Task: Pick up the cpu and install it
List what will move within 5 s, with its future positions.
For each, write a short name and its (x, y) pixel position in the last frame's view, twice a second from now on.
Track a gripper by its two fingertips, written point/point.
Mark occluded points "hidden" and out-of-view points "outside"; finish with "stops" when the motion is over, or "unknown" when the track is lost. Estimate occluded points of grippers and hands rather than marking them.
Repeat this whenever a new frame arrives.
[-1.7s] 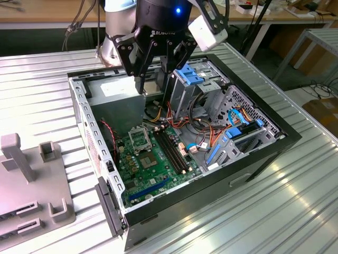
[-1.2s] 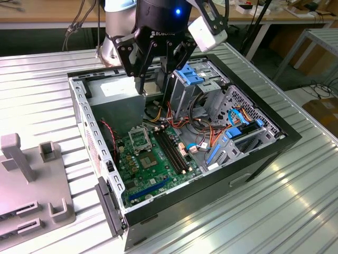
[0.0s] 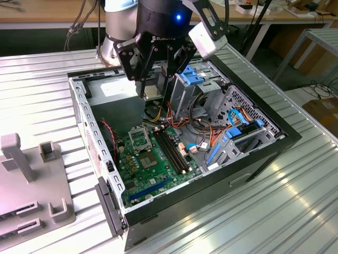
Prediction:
square silver CPU: (153, 92) (155, 97) (156, 101) (157, 103) (157, 103) (157, 104) (157, 105) (156, 108) stops
gripper: (159, 91)/(141, 94) (160, 97)/(144, 101) (163, 100)/(147, 104) (163, 102)/(147, 106) (163, 102)/(147, 106) (163, 102)/(147, 107) (163, 104)/(147, 108) (162, 106)/(147, 111) stops

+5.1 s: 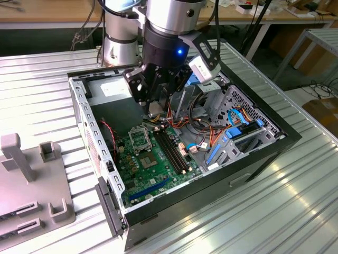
square silver CPU: (155, 109) (155, 111) (154, 116) (153, 119) (153, 122) (152, 123) (151, 125) (151, 125) (151, 126) stops
gripper: (161, 107)/(146, 112) (161, 109)/(145, 113) (160, 114)/(145, 118) (159, 117)/(144, 121) (158, 120)/(143, 125) (157, 123)/(143, 128) (157, 124)/(142, 128) (157, 124)/(142, 129) (157, 124)/(142, 129) (157, 124)/(142, 129) (156, 127)/(141, 131)

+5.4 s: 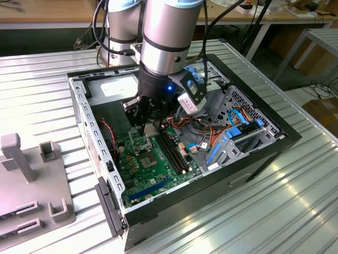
square silver CPU: (151, 130) (150, 133) (149, 136) (149, 139) (149, 143) (149, 146) (149, 148) (148, 150) (149, 152) (149, 154) (149, 155)
gripper: (156, 128)/(141, 133) (155, 131)/(141, 135) (155, 134)/(141, 138) (155, 138)/(141, 143) (154, 141)/(141, 146) (154, 144)/(141, 149) (155, 146)/(141, 151) (154, 148)/(141, 153) (155, 150)/(141, 155) (155, 151)/(141, 156) (155, 153)/(141, 158)

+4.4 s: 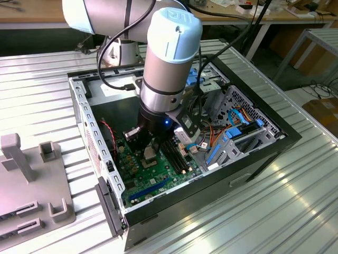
gripper: (155, 151)/(141, 156) (155, 152)/(141, 157) (155, 153)/(141, 158) (155, 154)/(141, 159) (155, 155)/(142, 160) stops

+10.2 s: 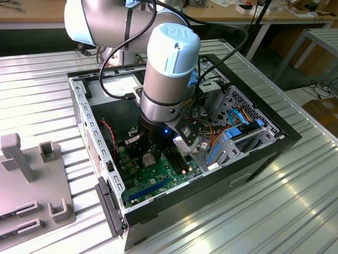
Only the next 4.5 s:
gripper: (155, 157)/(141, 162) (158, 154)/(140, 160) (149, 155)/(149, 155) (149, 155)/(149, 155) (149, 153)/(149, 154) (149, 153)/(149, 153) (149, 153)/(149, 153) (150, 151)/(150, 151) (151, 148)/(150, 148) (151, 148)/(151, 148)

